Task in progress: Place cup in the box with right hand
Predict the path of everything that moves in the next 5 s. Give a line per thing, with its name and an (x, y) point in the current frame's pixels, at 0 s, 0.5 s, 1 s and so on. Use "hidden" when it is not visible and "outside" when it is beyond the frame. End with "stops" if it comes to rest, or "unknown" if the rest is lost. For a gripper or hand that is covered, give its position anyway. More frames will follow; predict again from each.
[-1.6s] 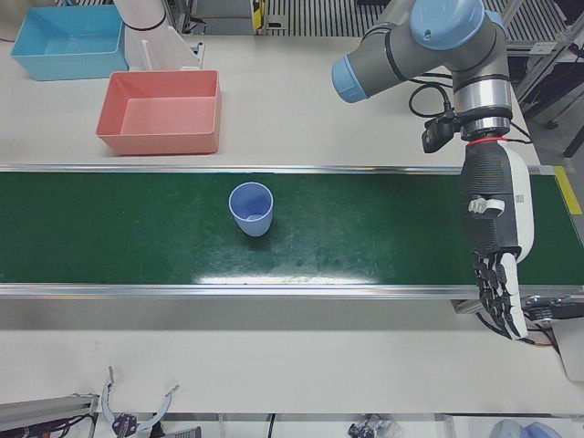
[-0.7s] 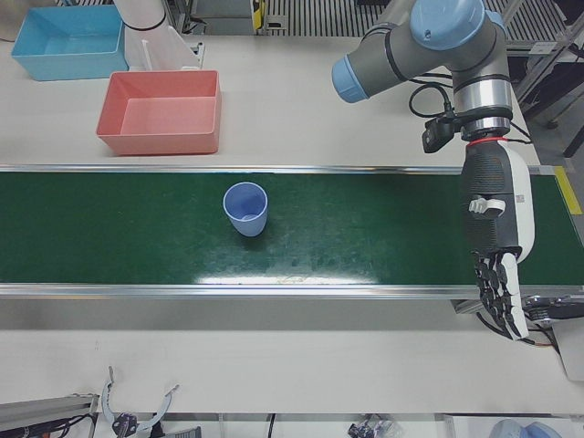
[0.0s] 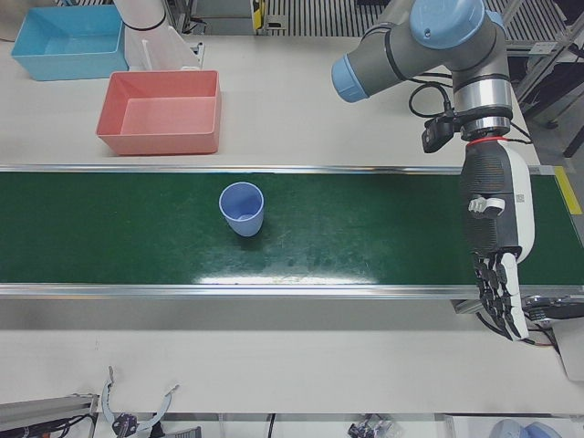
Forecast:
blue plastic cup: (242, 208) (239, 208) (236, 208) (233, 208) (231, 208) (228, 208) (225, 208) (222, 208) (219, 208) (216, 208) (213, 208)

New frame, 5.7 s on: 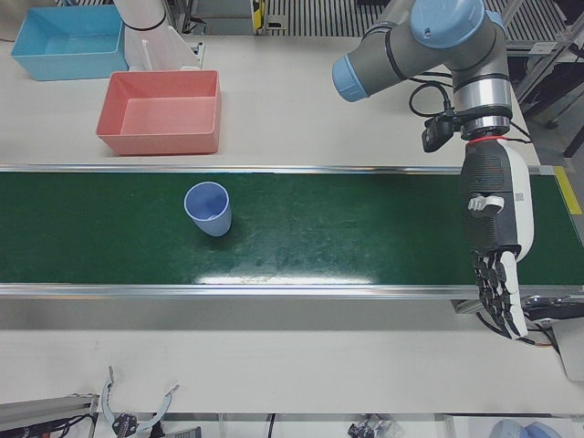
blue plastic cup: (209, 208) (206, 208) (203, 208) (199, 208) (196, 208) (193, 208) (190, 208) (186, 208) (183, 208) (181, 208) (177, 208)

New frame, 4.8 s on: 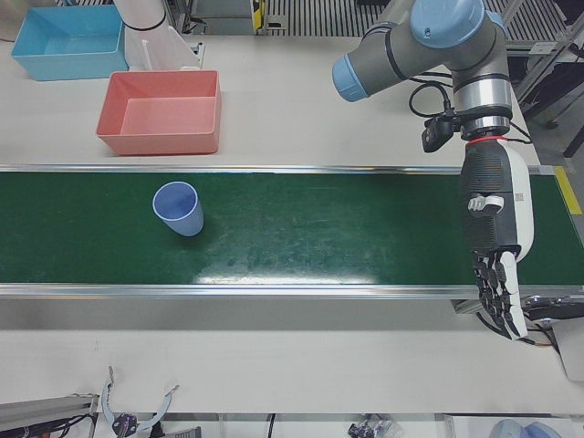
blue plastic cup: (179, 208) (176, 208) (172, 208) (169, 208) (166, 208) (163, 208) (160, 208) (158, 208) (155, 208) (152, 208) (150, 208)

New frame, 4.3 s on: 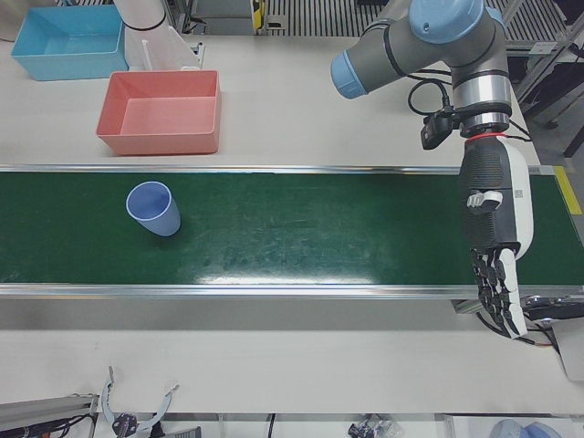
blue plastic cup: (153, 208) (151, 208) (148, 208) (146, 208) (143, 208) (140, 208) (138, 208) (136, 208) (133, 208) (130, 208) (126, 208)

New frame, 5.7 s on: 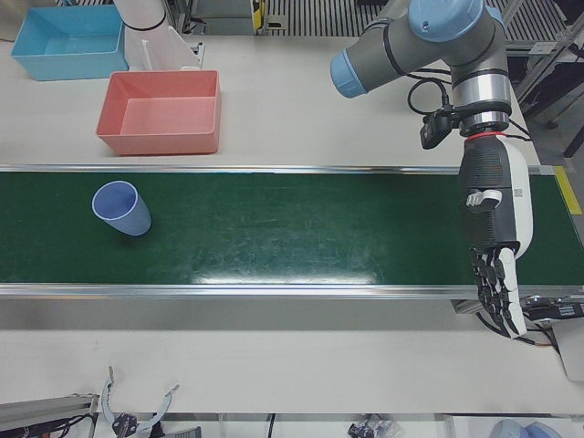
blue plastic cup: (121, 208) (118, 208) (115, 208) (112, 208) (109, 208) (106, 208) (103, 208) (101, 208) (98, 208) (96, 208) (93, 208)

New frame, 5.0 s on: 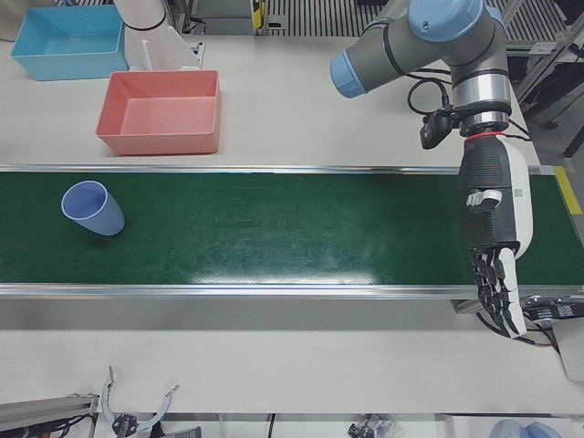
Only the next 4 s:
blue plastic cup: (93, 208) (88, 208) (86, 208) (83, 208) (80, 208) (76, 208) (72, 208) (69, 208) (65, 208)

